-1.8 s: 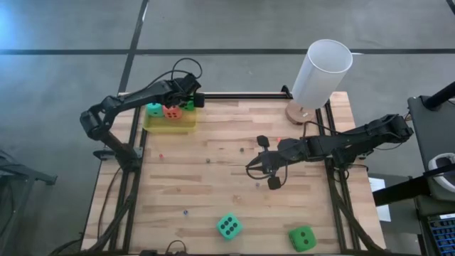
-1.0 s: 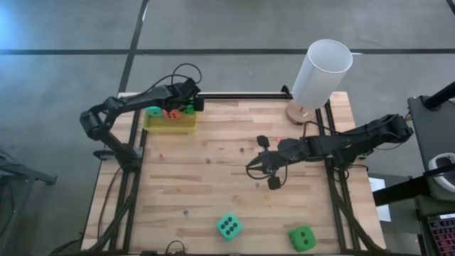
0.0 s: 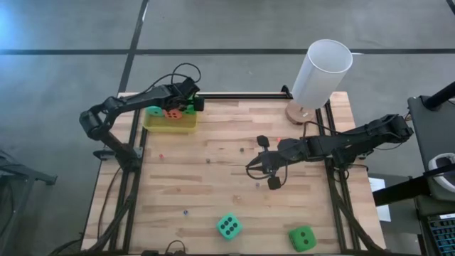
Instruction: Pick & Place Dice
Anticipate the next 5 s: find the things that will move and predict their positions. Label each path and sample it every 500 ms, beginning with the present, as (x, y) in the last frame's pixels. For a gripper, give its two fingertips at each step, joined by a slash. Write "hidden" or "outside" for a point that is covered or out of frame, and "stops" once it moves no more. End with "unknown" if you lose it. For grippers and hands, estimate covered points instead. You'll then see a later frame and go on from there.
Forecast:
robot's left gripper: (180, 104)/(196, 105) (179, 105)/(195, 106) (177, 102)/(194, 104) (177, 101)/(193, 103) (178, 100)/(195, 103) (174, 97)/(191, 99) (169, 101)/(186, 103) (170, 103)/(187, 105) (169, 104)/(186, 105) (168, 101)/(185, 103) (176, 117)/(192, 124)

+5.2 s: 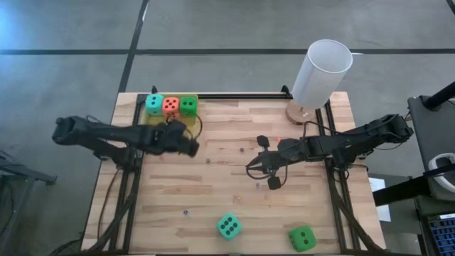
teal foam die: (229, 226) (229, 226) (229, 226) (229, 226) (229, 226) (229, 226) (229, 226) (228, 226) (226, 223) (218, 212) (214, 207)
robot's left gripper: (181, 129)/(196, 137) (183, 153)/(195, 166) (193, 162)/(201, 178) (198, 175)/(200, 195) stops
robot's right gripper: (246, 169)/(246, 167) (246, 169)/(246, 167) (246, 169)/(246, 167) (248, 173)/(247, 171) (250, 203)/(250, 202) (241, 231)/(240, 230) (234, 240)/(233, 239) (237, 239)/(236, 238) (234, 235)/(233, 233) (228, 220)/(227, 219) (225, 214)/(224, 213)

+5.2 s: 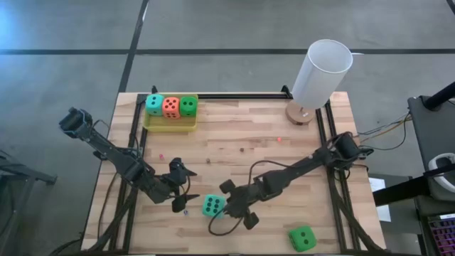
teal foam die: (213, 206) (213, 206) (213, 206) (213, 206) (213, 206) (211, 202) (201, 188) (198, 184) (197, 183) stops
robot's right gripper: (225, 214)/(225, 212) (236, 227)/(235, 226) (237, 229)/(236, 228) (235, 231)/(234, 229) (231, 231)/(230, 230) (220, 216)/(219, 215) (211, 198)/(211, 197) (209, 190)/(209, 189) (212, 209)/(212, 207) (206, 201)/(206, 200) (203, 188)/(202, 187)

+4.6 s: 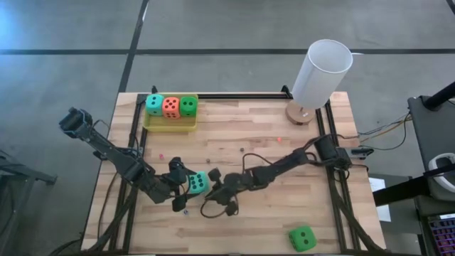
robot's left gripper: (197, 174)/(200, 194) (197, 174)/(200, 194) (197, 174)/(200, 194) (197, 173)/(200, 193) (197, 173)/(200, 193) (197, 173)/(200, 193) (197, 172)/(199, 193) (190, 171)/(189, 192) (186, 171)/(192, 189) (186, 169)/(194, 184) (187, 164)/(197, 179)
robot's right gripper: (205, 198)/(205, 197) (203, 187)/(202, 186) (203, 187)/(202, 186) (216, 202)/(216, 201) (234, 210)/(233, 208) (248, 204)/(248, 203) stops

